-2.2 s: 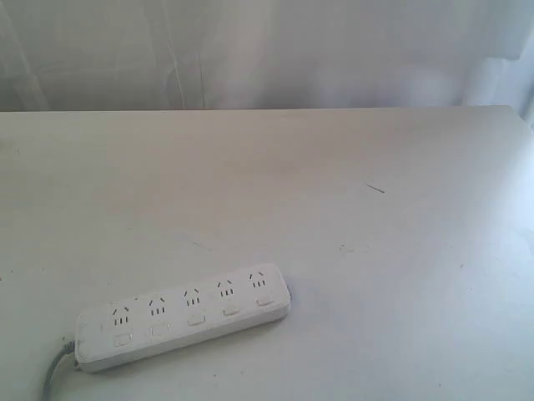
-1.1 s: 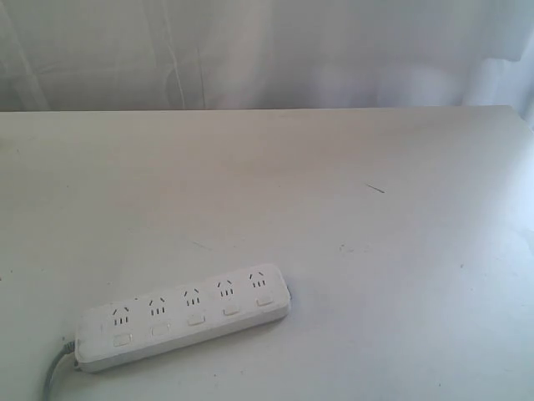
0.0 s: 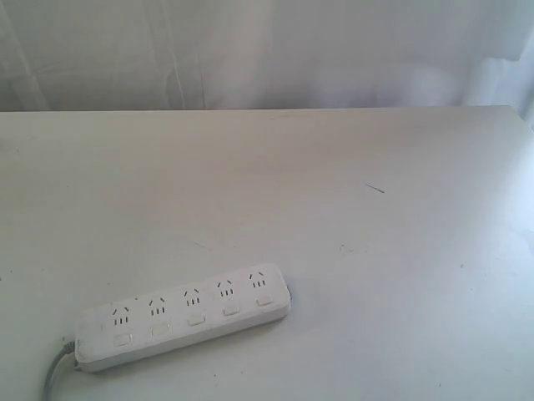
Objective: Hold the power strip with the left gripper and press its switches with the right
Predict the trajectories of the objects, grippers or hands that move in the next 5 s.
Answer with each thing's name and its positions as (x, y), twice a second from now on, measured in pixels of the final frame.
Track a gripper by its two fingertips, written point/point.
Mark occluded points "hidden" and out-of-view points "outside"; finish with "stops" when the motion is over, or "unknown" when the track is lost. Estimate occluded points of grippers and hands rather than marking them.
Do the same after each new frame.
robot's left gripper: outside outside outside outside outside outside outside outside outside outside (27, 245)/(30, 249)

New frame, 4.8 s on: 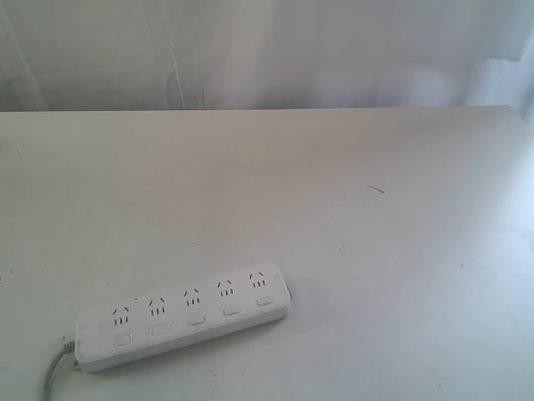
robot's left gripper: outside (108, 302)/(109, 308) (159, 311)/(158, 316) (200, 248)/(190, 351) (167, 227)/(175, 319) (165, 203)/(176, 289) (175, 223)/(183, 304) (141, 226)/(158, 299) (140, 237)/(150, 312) (148, 235)/(165, 306) (153, 238)/(174, 307)

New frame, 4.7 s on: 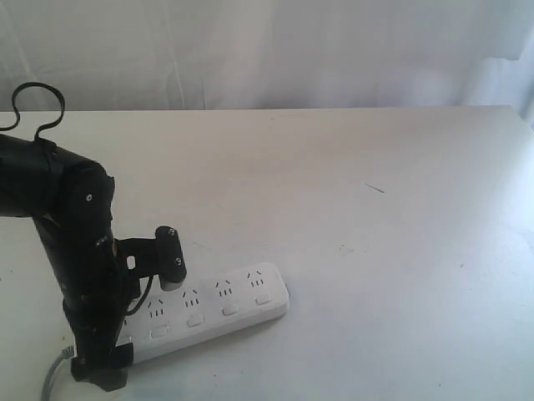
white power strip: (182, 318) (182, 318) (182, 318) (182, 318) (182, 318) (186, 313) (198, 300) (209, 287) (226, 298) (233, 299) (237, 302)
robot's left gripper: (148, 246)/(164, 317) (156, 234)/(179, 301) (152, 244)/(175, 312) (148, 244)/(169, 314) (137, 240)/(157, 309) (137, 240)/(157, 310) (143, 241)/(161, 296) (167, 221)/(181, 277) (196, 221)/(200, 282) (198, 222)/(202, 283) (198, 224)/(204, 285)

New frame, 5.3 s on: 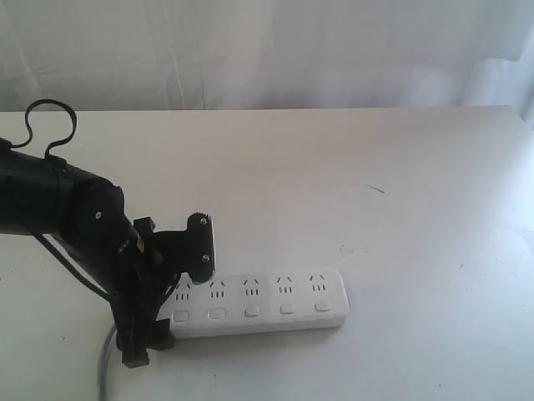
white power strip: (242, 304) (243, 312) (248, 327) (250, 333) stops
robot's left gripper: (197, 231)/(206, 291) (195, 244)/(205, 304) (205, 256)/(212, 319) stops
robot's right gripper: outside (398, 253)/(398, 252) (376, 255)/(376, 255) (304, 317)/(304, 317) (272, 308)/(273, 308) (266, 293)/(266, 293) (267, 314)/(267, 314) (247, 335)/(247, 335) (246, 332)/(246, 332) (244, 330)/(244, 330) (247, 322)/(247, 322)

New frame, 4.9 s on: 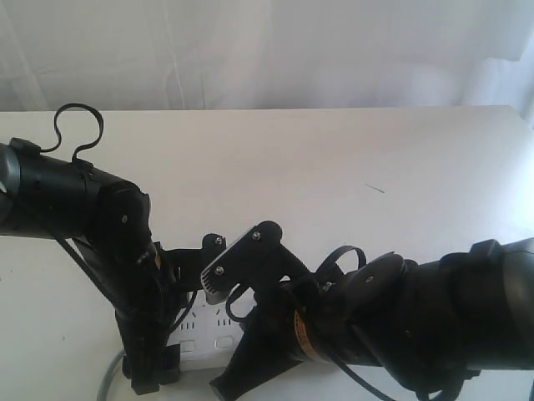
white power strip: (250, 333) (250, 333) (250, 333) (250, 334) (249, 337) (246, 342) (245, 346) stops
robot's left gripper: (203, 259)/(213, 321) (203, 260)/(213, 322) (203, 260)/(213, 322) (203, 260)/(213, 322) (203, 261)/(211, 324) (200, 266)/(206, 330) (198, 269)/(203, 333) stops
robot's right gripper: (246, 323)/(246, 323) (254, 332)/(254, 332) (257, 338)/(257, 338) (235, 322)/(235, 322) (300, 308)/(301, 308) (286, 344)/(286, 344) (286, 345)/(286, 345) (294, 342)/(294, 342) (289, 335)/(289, 335) (279, 343)/(279, 343) (278, 344)/(278, 344)

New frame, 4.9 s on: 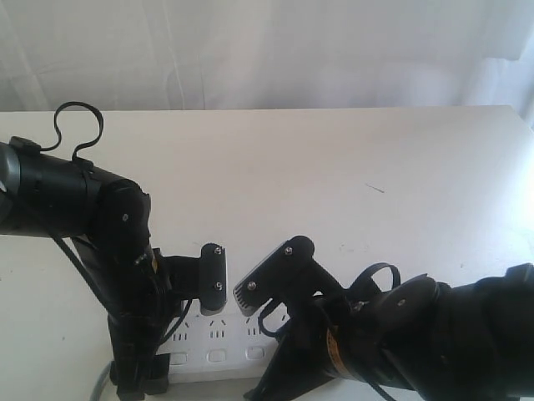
robot's left gripper: (199, 270)/(203, 334) (199, 270)/(202, 334) (197, 273)/(200, 338) (197, 274)/(201, 338) (197, 275)/(200, 339) (197, 274)/(199, 339) (197, 274)/(199, 339) (197, 274)/(199, 339) (197, 275)/(199, 339) (196, 276)/(197, 342) (194, 279)/(196, 344)
robot's right gripper: (278, 344)/(278, 344) (278, 345)/(278, 345) (272, 357)/(273, 357) (279, 350)/(279, 349) (282, 326)/(282, 326) (288, 343)/(288, 342) (285, 347)/(285, 347) (291, 353)/(291, 353) (290, 356)/(290, 356) (325, 332)/(325, 332) (323, 341)/(323, 341)

